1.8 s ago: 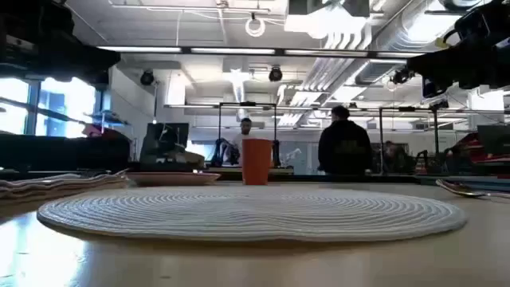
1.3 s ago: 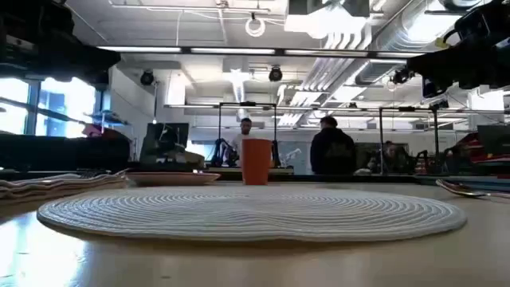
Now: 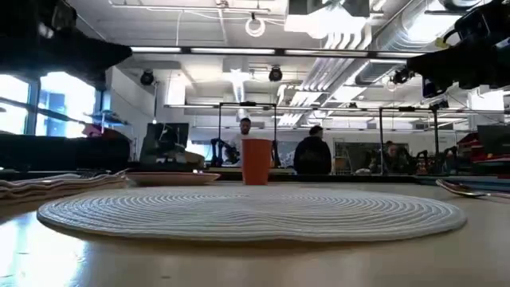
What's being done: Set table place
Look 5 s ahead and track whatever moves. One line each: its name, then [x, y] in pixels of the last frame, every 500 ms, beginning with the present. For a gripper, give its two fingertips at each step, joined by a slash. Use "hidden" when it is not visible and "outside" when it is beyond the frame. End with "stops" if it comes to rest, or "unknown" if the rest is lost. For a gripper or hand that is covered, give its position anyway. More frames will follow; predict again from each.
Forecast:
copper fork: [81, 175] [81, 175] [81, 175] [81, 175] [81, 175] [76, 172] [70, 169] [143, 85] [237, 10] [249, 11] [252, 11]
left gripper: [131, 49]/[130, 54] [151, 15]/[150, 20] [162, 38]/[176, 30] [28, 145]/[52, 132] [37, 179]/[62, 176] [49, 177]/[66, 175] [61, 176]/[70, 173] [173, 91]/[180, 89] [255, 10]/[255, 18] [258, 8]/[257, 15] [262, 5]/[261, 11]
right gripper: [407, 61]/[408, 65] [407, 61]/[408, 65] [407, 61]/[408, 65] [407, 61]/[408, 65] [407, 61]/[408, 65] [407, 61]/[408, 65] [407, 61]/[408, 65] [407, 61]/[408, 65] [405, 41]/[406, 45] [378, 0]/[382, 0] [336, 3]/[342, 6]

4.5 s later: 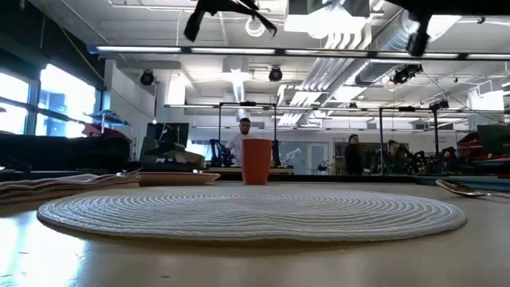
copper fork: [249, 11] [252, 11] [256, 11] [264, 12] [291, 13] [333, 36] [398, 91] [463, 146] [470, 170] [467, 187] [466, 191]
left gripper: [258, 8]/[257, 15] [262, 5]/[261, 11] [266, 2]/[265, 8] [268, 0]/[267, 4] [263, 0]/[260, 2] [259, 0]/[257, 0] stops
right gripper: [378, 0]/[382, 0] [336, 3]/[342, 6] [294, 6]/[301, 11] [264, 8]/[272, 16] [281, 9]/[287, 15] [320, 33]/[325, 37] [389, 90]/[395, 93] [459, 147]/[466, 149] [475, 177]/[484, 178] [480, 199]/[492, 200] [484, 191]/[504, 195]

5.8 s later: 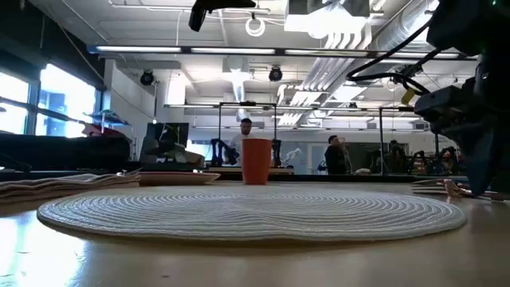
copper fork: [465, 191] [470, 182] [464, 191] [464, 191] [458, 193] [452, 195] [450, 196] [457, 193] [451, 192] [446, 193] [441, 196]
left gripper: [255, 0]/[256, 4] [255, 0]/[256, 4] [255, 0]/[256, 4] [255, 0]/[256, 4] [255, 0]/[256, 4] [255, 0]/[256, 4] [255, 0]/[256, 4] [253, 3]/[253, 9] [245, 19]/[239, 32] [239, 30]/[230, 46] [237, 32]/[227, 49]
right gripper: [476, 195]/[490, 191] [463, 182]/[470, 183] [470, 192]/[481, 193] [446, 171]/[476, 184] [431, 174]/[453, 183] [417, 177]/[431, 182] [408, 182]/[416, 184] [419, 190]/[427, 191] [419, 190]/[427, 192] [420, 191]/[428, 193] [421, 193]/[430, 195]

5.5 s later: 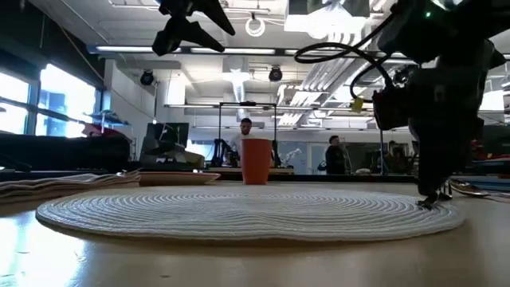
copper fork: [437, 199] [457, 197] [478, 195] [488, 192] stops
round white woven placemat: [250, 212] [277, 214] [304, 217] [318, 218] [320, 218] [240, 217] [216, 216] [264, 215] [290, 212] [311, 208] [331, 204]
folded pink cloth napkin: [61, 188] [61, 188] [61, 188] [61, 188] [61, 188] [53, 186] [48, 185] stops
copper spoon: [479, 191] [483, 191] [487, 191] [492, 191] stops
left gripper: [234, 34]/[224, 51] [232, 37]/[222, 53] [230, 40]/[220, 56] [229, 42]/[218, 57] [203, 54]/[192, 68] [135, 86]/[128, 92] [93, 110]/[87, 111] [81, 123]/[72, 124] [88, 117]/[77, 123] [100, 107]/[86, 117] [112, 98]/[95, 112]
right gripper: [422, 195]/[432, 198] [444, 197]/[455, 199] [466, 199]/[478, 201] [494, 199]/[501, 201] [452, 196]/[457, 198] [361, 197]/[369, 198] [340, 186]/[348, 186] [365, 164]/[371, 164] [360, 168]/[366, 168] [348, 178]/[354, 179] [336, 189]/[342, 189]

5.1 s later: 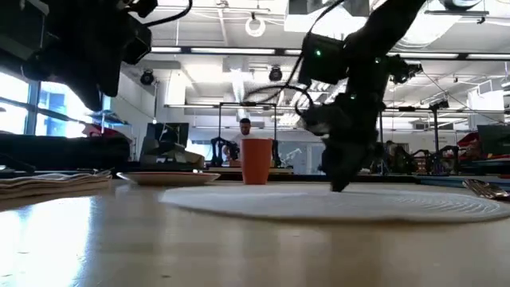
round white woven placemat: [335, 203] [355, 196] [375, 189] stops
folded pink cloth napkin: [48, 185] [48, 185] [48, 185] [48, 185] [47, 185] [56, 179] [81, 163] [116, 180] [116, 185] stops
left gripper: [114, 96]/[97, 111] [112, 96]/[94, 110] [111, 96]/[92, 110] [88, 133]/[66, 137] [91, 161]/[74, 164] [91, 160]/[80, 160] [117, 114]/[112, 114] [164, 62]/[160, 65] [94, 68]/[61, 57] [13, 116]/[4, 116] [3, 172]/[0, 173]
right gripper: [334, 191]/[339, 191] [348, 179]/[353, 179] [363, 167]/[367, 167] [342, 143]/[347, 143] [342, 126]/[347, 128] [344, 118]/[349, 119] [343, 115]/[348, 116] [305, 69]/[309, 77] [309, 73]/[308, 91] [319, 75]/[318, 96] [319, 74]/[322, 97]

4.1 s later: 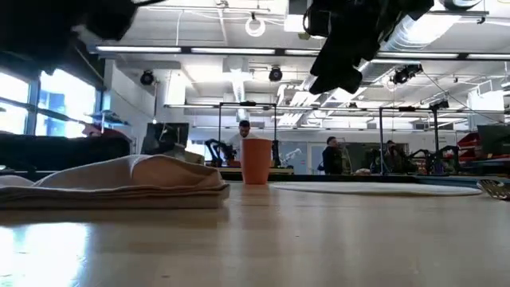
folded pink cloth napkin: [116, 185] [116, 185] [116, 185] [146, 139] [180, 124] [211, 127] [212, 126] [213, 124] [217, 123] [223, 123] [224, 124]
left gripper: [49, 72]/[20, 68] [4, 128]/[0, 128] [3, 183]/[0, 185] [78, 89]/[73, 89] [146, 47]/[140, 49] [195, 40]/[189, 46] [192, 39]/[187, 46] [189, 39]/[184, 45] [190, 37]/[185, 43] [195, 36]/[190, 43] [197, 38]/[192, 45]
right gripper: [310, 73]/[309, 92] [321, 75]/[320, 96] [319, 73]/[323, 97] [321, 72]/[323, 96] [309, 57]/[311, 85] [286, 39]/[289, 72] [255, 40]/[262, 72] [224, 42]/[235, 72] [205, 39]/[217, 68] [204, 29]/[216, 63] [202, 25]/[218, 64]

